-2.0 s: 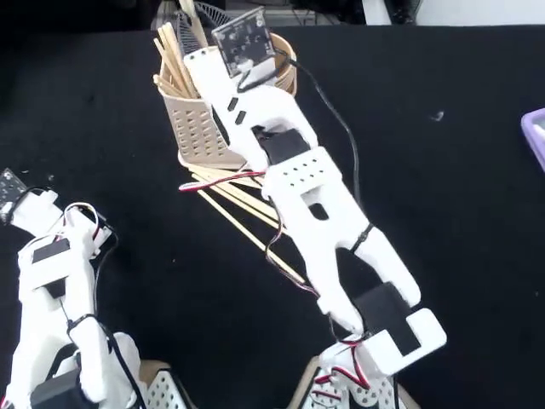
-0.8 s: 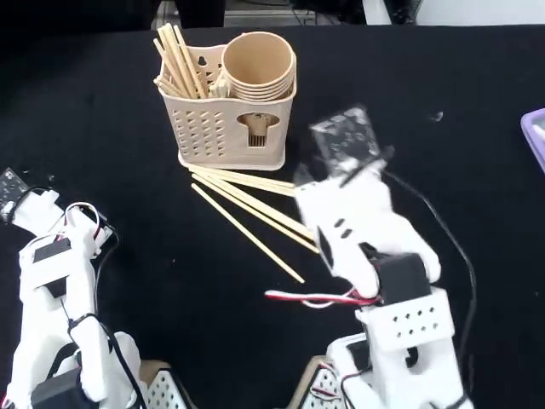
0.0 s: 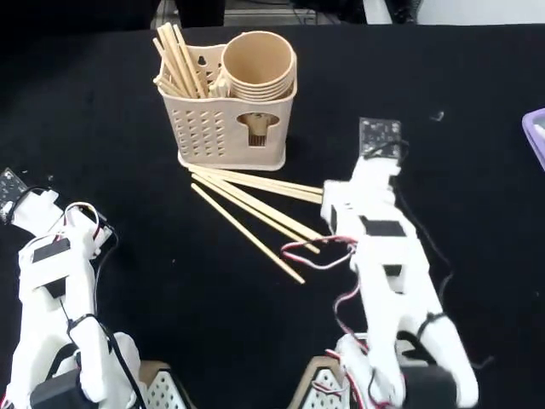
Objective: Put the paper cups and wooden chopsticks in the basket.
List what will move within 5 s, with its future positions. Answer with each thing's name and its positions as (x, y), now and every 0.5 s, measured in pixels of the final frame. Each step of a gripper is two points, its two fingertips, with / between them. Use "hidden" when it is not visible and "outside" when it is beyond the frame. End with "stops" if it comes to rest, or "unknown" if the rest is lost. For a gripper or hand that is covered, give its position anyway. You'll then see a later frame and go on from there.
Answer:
beige plastic basket: (228, 112) (228, 112) (228, 112) (228, 112) (223, 114) (200, 118) stops
stack of paper cups: (259, 75) (259, 75) (259, 75) (259, 75) (252, 77) (223, 87) stops
bundle of wooden chopsticks: (191, 84) (191, 84) (191, 84) (191, 84) (186, 83) (168, 80) stops
wooden chopstick: (248, 233) (248, 233) (248, 233) (248, 233) (248, 234) (247, 235) (246, 236) (239, 239) (218, 247) (197, 254) (197, 254)
wooden chopstick: (255, 213) (255, 213) (255, 213) (255, 213) (253, 214) (251, 220) (250, 222) (242, 233) (233, 243) (225, 254) (225, 254)
wooden chopstick: (254, 204) (254, 204) (254, 204) (254, 204) (253, 205) (248, 212) (247, 215) (241, 226) (232, 235) (224, 245) (224, 245)
wooden chopstick: (262, 205) (262, 205) (262, 205) (262, 205) (261, 207) (257, 216) (255, 217) (244, 225) (235, 231) (227, 238) (227, 238)
wooden chopstick: (257, 185) (257, 185) (257, 185) (256, 189) (254, 195) (248, 206) (246, 208) (240, 216) (234, 225) (228, 235) (228, 235)
wooden chopstick: (261, 184) (261, 184) (261, 184) (261, 188) (260, 195) (255, 207) (253, 211) (246, 220) (241, 229) (236, 238) (236, 238)
wooden chopstick: (268, 181) (268, 181) (268, 181) (269, 187) (269, 195) (263, 211) (261, 215) (254, 226) (250, 236) (245, 245) (245, 245)
left gripper: (82, 239)/(92, 230) (89, 236)/(100, 228) (92, 236)/(102, 228) (92, 236)/(102, 228) (92, 236)/(102, 228) (92, 236)/(102, 228) (92, 236)/(102, 228) (92, 235)/(103, 226) (95, 229)/(107, 221) (97, 223)/(111, 215) (136, 223)/(162, 212)
right gripper: (337, 189)/(357, 190) (333, 189)/(353, 193) (331, 190)/(351, 191) (322, 196)/(341, 194) (308, 205)/(327, 200) (285, 221)/(302, 214) (287, 225)/(304, 217) (278, 244)/(295, 235) (276, 244)/(293, 234) (274, 244)/(291, 233) (297, 219)/(313, 212)

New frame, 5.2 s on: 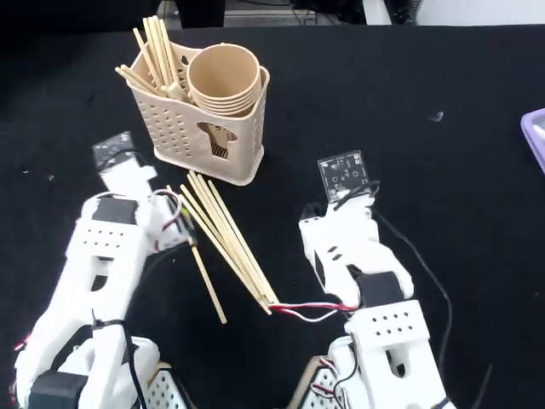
wooden chopstick: (197, 254) (197, 254) (197, 254) (191, 257) (175, 264) (164, 268) (164, 268) (164, 268) (146, 276) (147, 273) (146, 250)
wooden chopstick: (225, 254) (226, 253) (227, 252) (217, 253) (190, 254) (175, 253) (163, 245) (164, 251) (148, 259) (146, 258) (143, 242)
wooden chopstick: (224, 245) (224, 245) (225, 245) (220, 251) (209, 266) (181, 266) (177, 265) (177, 266) (158, 273) (153, 273) (148, 241)
wooden chopstick: (227, 238) (227, 238) (227, 238) (221, 243) (207, 257) (180, 251) (181, 256) (181, 257) (188, 255) stops
left gripper: (152, 223)/(182, 211) (170, 240)/(204, 225) (177, 245)/(212, 228) (179, 237)/(208, 223) (177, 237)/(197, 228) (149, 233)/(169, 223) (141, 230)/(170, 219) (143, 242)/(172, 230) (129, 249)/(152, 239) (132, 245)/(143, 239) (128, 221)/(137, 216)

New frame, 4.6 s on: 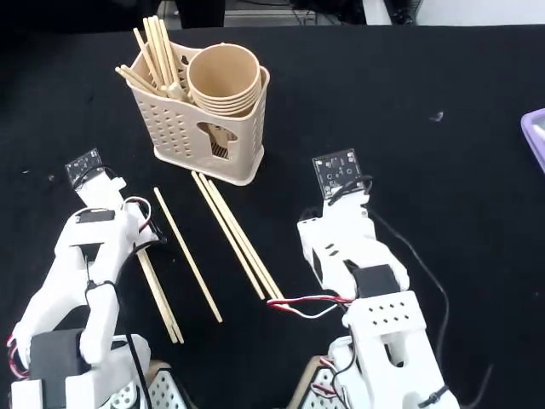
wooden chopstick: (147, 272) (146, 245) (127, 204) (85, 137) (52, 62) (105, 22) (133, 39) (149, 66) (162, 90) stops
wooden chopstick: (146, 258) (142, 238) (125, 199) (82, 131) (47, 57) (102, 18) (130, 35) (146, 64) (160, 89) stops
wooden chopstick: (152, 273) (146, 233) (154, 230) (157, 227) stops
left gripper: (133, 244)/(141, 239) (127, 215)/(135, 210) (109, 172)/(117, 168) (64, 105)/(74, 100) (10, 24)/(18, 20) (70, 1)/(80, 1) (103, 0)/(115, 0) (111, 10)/(131, 7) (105, 20)/(136, 12) (105, 126)/(135, 105) (123, 233)/(150, 201)

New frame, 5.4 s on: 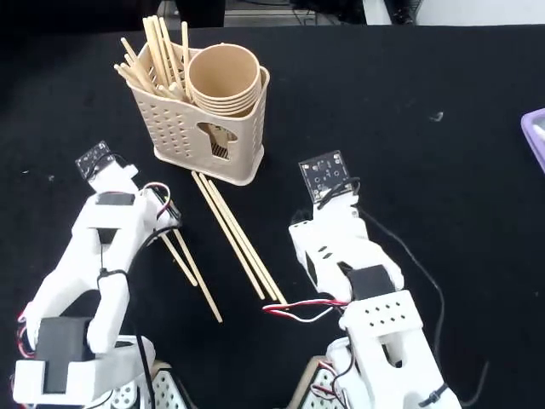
wooden chopstick: (158, 227) (158, 227) (150, 227) (141, 228) (92, 187) (44, 83) (38, 9) (108, 15) (149, 53) (167, 79) (168, 82)
wooden chopstick: (188, 255) (188, 255) (178, 256) (167, 258) (118, 222) (73, 107) (72, 36) (129, 29) (160, 65) (178, 81) (179, 82)
left gripper: (139, 233)/(169, 205) (150, 230)/(175, 207) (144, 229)/(161, 215) (137, 228)/(145, 222) (90, 189)/(98, 183) (32, 73)/(43, 66) (9, 0)/(21, 0) (88, 0)/(101, 0) (114, 6)/(135, 3) (112, 45)/(146, 35) (104, 118)/(132, 106)
right gripper: (295, 215)/(311, 209) (295, 215)/(311, 209) (295, 215)/(311, 209) (295, 215)/(311, 209) (295, 215)/(311, 209) (295, 215)/(311, 209) (295, 215)/(311, 209) (295, 215)/(311, 209) (295, 215)/(311, 209) (287, 222)/(304, 214) (267, 240)/(287, 228)

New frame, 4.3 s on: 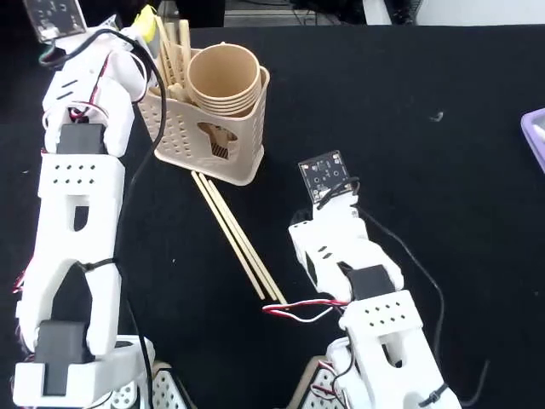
wooden chopstick: (228, 235) (228, 235) (228, 235) (228, 235) (227, 235) (220, 256) (227, 255) (227, 257) (225, 258) stops
wooden chopstick: (238, 237) (238, 237) (238, 237) (238, 237) (236, 238) (217, 251) (218, 242) (222, 243) (223, 247) (220, 249) (218, 251)
wooden chopstick: (248, 244) (248, 244) (248, 244) (248, 244) (243, 248) (252, 286) (266, 289) (267, 292) (266, 290) (268, 279) (269, 273)
left gripper: (116, 15)/(151, 7) (107, 88)/(138, 77) (99, 161)/(125, 148) (91, 221)/(113, 205) (86, 225)/(108, 210) stops
right gripper: (295, 215)/(311, 209) (275, 233)/(293, 222) (255, 251)/(276, 236) (238, 265)/(262, 247) (232, 269)/(255, 253) (233, 275)/(245, 263) (244, 269)/(254, 257) (241, 268)/(253, 254) (235, 269)/(248, 253) (234, 268)/(246, 253) (233, 268)/(244, 255)

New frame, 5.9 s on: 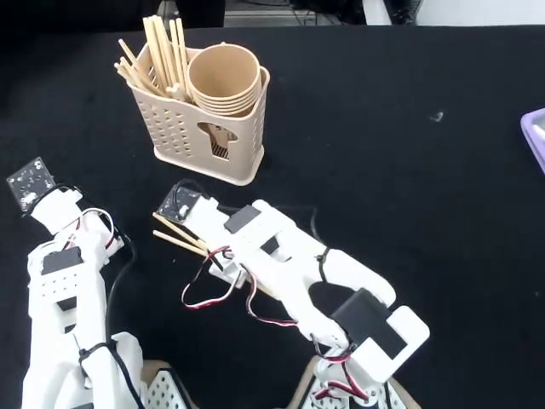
wooden chopstick: (223, 260) (242, 228) (250, 247) (255, 259) (255, 260) (255, 256) (252, 238) (249, 232) (249, 245) (247, 244) (251, 250)
wooden chopstick: (216, 256) (228, 239) (228, 240) (229, 241) (229, 239) (227, 240) (221, 245) (221, 245) (221, 245) (221, 239) (221, 229)
wooden chopstick: (269, 278) (278, 284) (280, 284) (283, 285) (281, 278) (271, 266) (263, 252) (265, 246) (264, 257) (263, 255) (269, 257)
left gripper: (85, 226)/(106, 210) (85, 226)/(106, 210) (64, 235)/(84, 217) (51, 240)/(71, 222) stops
right gripper: (232, 272)/(241, 262) (246, 248)/(256, 238) (251, 260)/(262, 248) (251, 270)/(266, 254) (247, 270)/(265, 252) (247, 261)/(259, 248) (247, 244)/(257, 234) (249, 242)/(258, 232) (243, 259)/(257, 244) (237, 257)/(253, 241) (242, 249)/(251, 239)

